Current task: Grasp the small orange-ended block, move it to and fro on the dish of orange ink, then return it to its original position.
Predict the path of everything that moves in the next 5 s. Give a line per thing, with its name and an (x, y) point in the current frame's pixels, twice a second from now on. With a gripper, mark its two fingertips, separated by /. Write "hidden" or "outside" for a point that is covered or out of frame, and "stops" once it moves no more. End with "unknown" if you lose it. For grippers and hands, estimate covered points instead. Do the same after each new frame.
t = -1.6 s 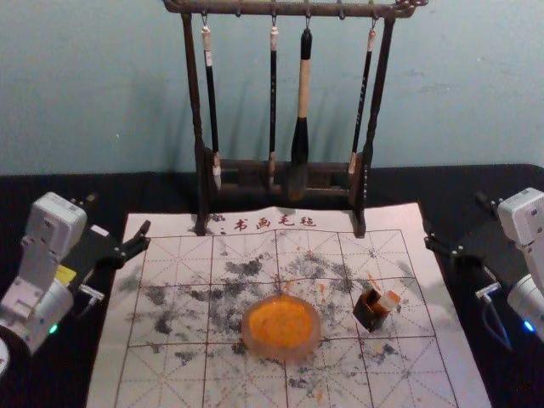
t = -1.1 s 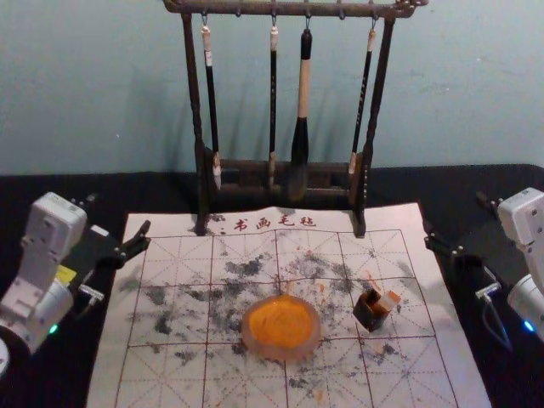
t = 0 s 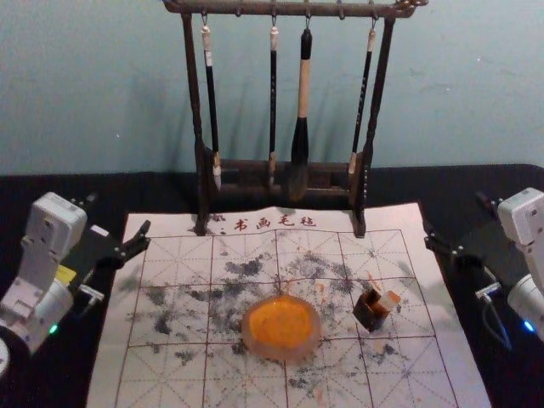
robot's right gripper: (428, 221)/(477, 195) (430, 221)/(479, 195) (438, 223)/(489, 195) (421, 266)/(467, 232) (398, 304)/(437, 265) (384, 314)/(419, 274) (376, 312)/(410, 274) (374, 312)/(408, 275) (373, 314)/(407, 277) (373, 314)/(407, 277) (378, 307)/(400, 283)

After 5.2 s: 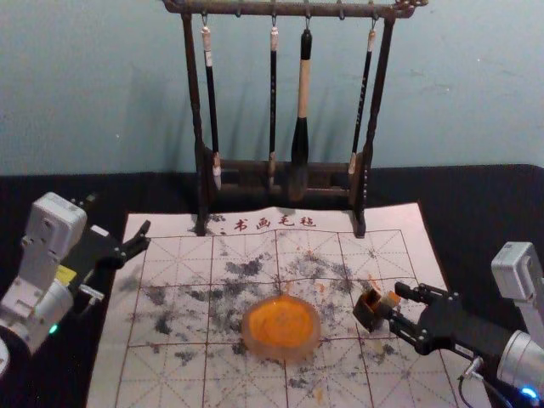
small orange-ended block: (381, 308) (382, 308) (382, 308) (384, 303) (391, 287) (378, 272) (352, 266) (324, 290) (313, 302) (301, 313) (293, 321)
robot's right gripper: (382, 303)/(397, 287) (390, 298)/(394, 294) (390, 298)/(394, 294) (391, 295)/(395, 290) (396, 285)/(400, 280) (402, 253)/(406, 247) (355, 258)/(358, 252) (327, 286)/(330, 280) (307, 302)/(309, 295) (297, 311)/(299, 304) (291, 314)/(293, 307)

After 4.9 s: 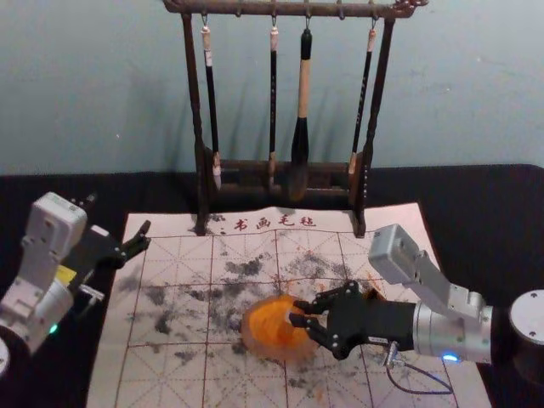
small orange-ended block: (292, 323) (295, 314) (298, 305) (298, 313) (298, 325) (293, 314) (295, 305) (305, 308) (305, 313) (292, 315) (280, 317)
robot's right gripper: (293, 314)/(295, 307) (288, 306)/(290, 299) (299, 292)/(301, 286) (309, 305)/(311, 298) (300, 315)/(302, 308) (291, 308)/(293, 301) (297, 292)/(299, 286) (311, 297)/(313, 291) (309, 309)/(311, 303) (292, 317)/(294, 310) (280, 312)/(282, 306)

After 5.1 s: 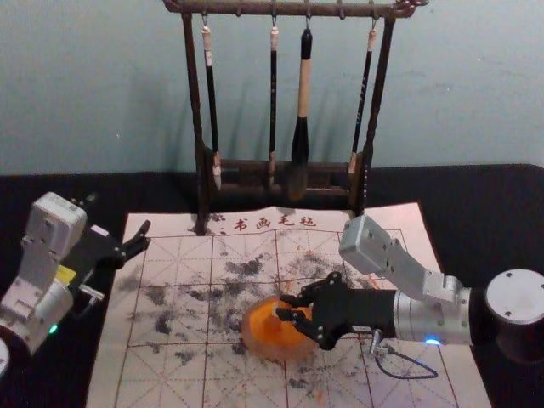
small orange-ended block: (278, 317) (289, 312) (299, 312) (294, 325) (285, 322) (289, 309) (299, 306) (308, 310) (321, 305) (343, 300) (367, 298)
robot's right gripper: (280, 308)/(282, 301) (289, 292)/(292, 286) (303, 302)/(305, 295) (298, 321)/(300, 314) (286, 316)/(287, 309) (292, 298)/(295, 292) (310, 301)/(313, 295) (318, 309)/(320, 302) (323, 302)/(325, 295) (369, 282)/(372, 275) (402, 285)/(405, 278)

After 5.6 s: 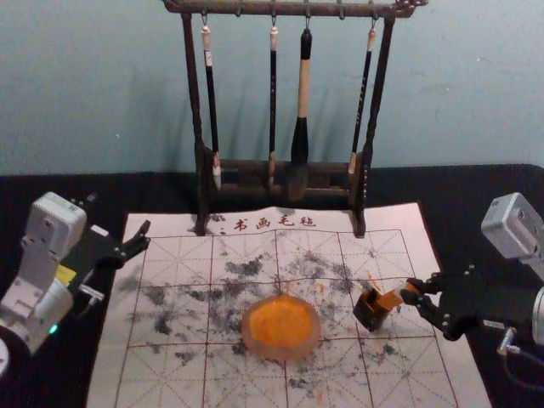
small orange-ended block: (397, 296) (394, 294) (390, 295) (386, 301) (382, 304) (379, 303) (378, 303) (380, 306) stops
robot's right gripper: (406, 290)/(409, 284) (403, 285)/(406, 279) (397, 290)/(400, 284) (393, 299)/(396, 293) (387, 298)/(390, 292) (384, 297)/(387, 291) (382, 298)/(385, 292) (382, 298)/(385, 291) (375, 307)/(388, 281) (371, 318)/(393, 271) (368, 270)/(401, 226)

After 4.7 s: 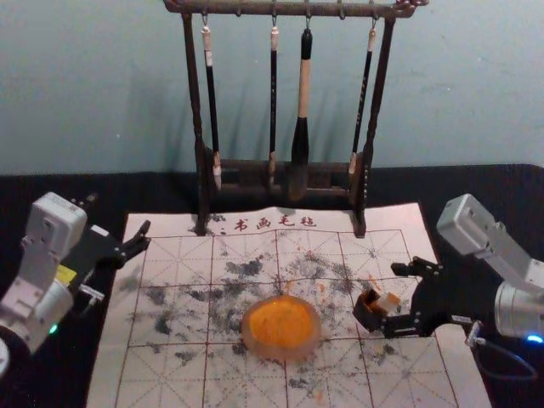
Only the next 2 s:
robot's right gripper: (369, 312)/(393, 265) (389, 231)/(433, 194) (432, 243)/(487, 221) (436, 251)/(490, 230) (435, 251)/(489, 229)

